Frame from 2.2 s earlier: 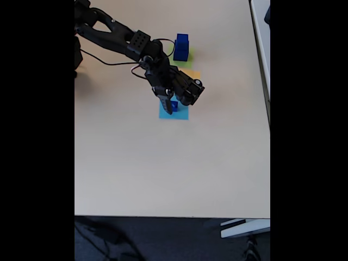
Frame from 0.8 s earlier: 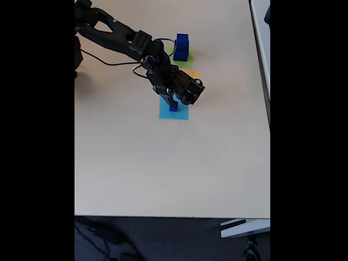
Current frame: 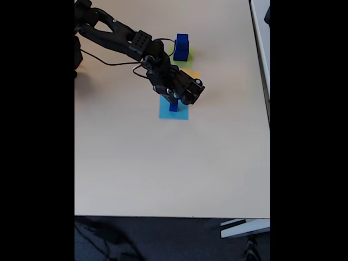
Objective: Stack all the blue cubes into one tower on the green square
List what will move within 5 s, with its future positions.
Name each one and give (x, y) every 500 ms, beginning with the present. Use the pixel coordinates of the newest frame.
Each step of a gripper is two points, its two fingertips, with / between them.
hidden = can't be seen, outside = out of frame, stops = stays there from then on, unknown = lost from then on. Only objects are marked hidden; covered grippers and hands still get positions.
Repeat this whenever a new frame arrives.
gripper: (179, 100)/(179, 101) (180, 99)/(179, 100) (186, 92)/(185, 93) (190, 72)/(190, 73) (188, 76)/(187, 77) (188, 78)/(188, 79) (189, 78)/(188, 83) (196, 76)/(195, 82) (191, 80)/(191, 88) (179, 96)/(177, 107) (178, 98)/(176, 109)

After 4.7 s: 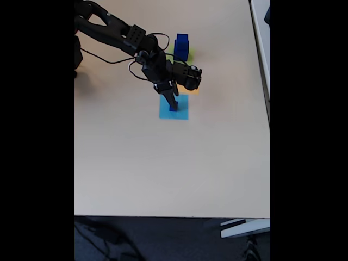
small blue cube: (173, 106) (173, 106) (176, 99) (179, 87) (183, 74) (184, 45) (184, 30) (185, 30) (184, 34) stops
gripper: (179, 96)/(178, 107) (177, 99)/(175, 109) (177, 98)/(176, 104) (177, 97)/(176, 102) (186, 69)/(186, 73) (183, 43)/(182, 47) (187, 26)/(187, 30) (189, 28)/(189, 32) (187, 31)/(187, 35) stops

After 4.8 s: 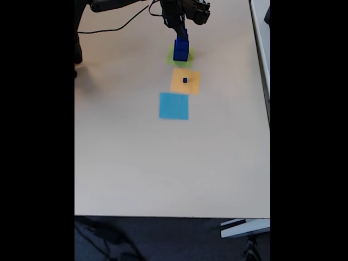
gripper: (185, 31)/(185, 36) (185, 32)/(185, 36) (185, 33)/(185, 37) (185, 33)/(186, 37) (187, 29)/(187, 33) (187, 29)/(188, 34) (186, 31)/(186, 36) (186, 32)/(186, 38) (186, 31)/(187, 41) (207, 13)/(211, 23) (193, 57)/(195, 69)

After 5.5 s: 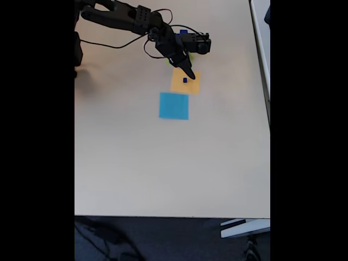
gripper: (193, 67)/(196, 77) (188, 74)/(190, 83) (187, 74)/(189, 83) (185, 75)/(187, 80) (185, 74)/(185, 75) (187, 70)/(188, 71) (193, 56)/(193, 57) (192, 38)/(192, 40) (190, 32)/(190, 33) stops

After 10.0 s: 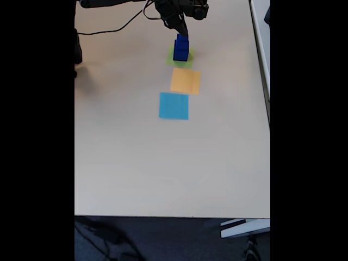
gripper: (187, 31)/(188, 35) (187, 30)/(188, 34) (191, 24)/(191, 28) (199, 24)/(199, 25) (186, 54)/(186, 54) (156, 51)/(156, 51) (144, 56)/(144, 56) (135, 64)/(135, 64) (134, 61)/(134, 61) (128, 62)/(128, 62) (125, 60)/(125, 60)

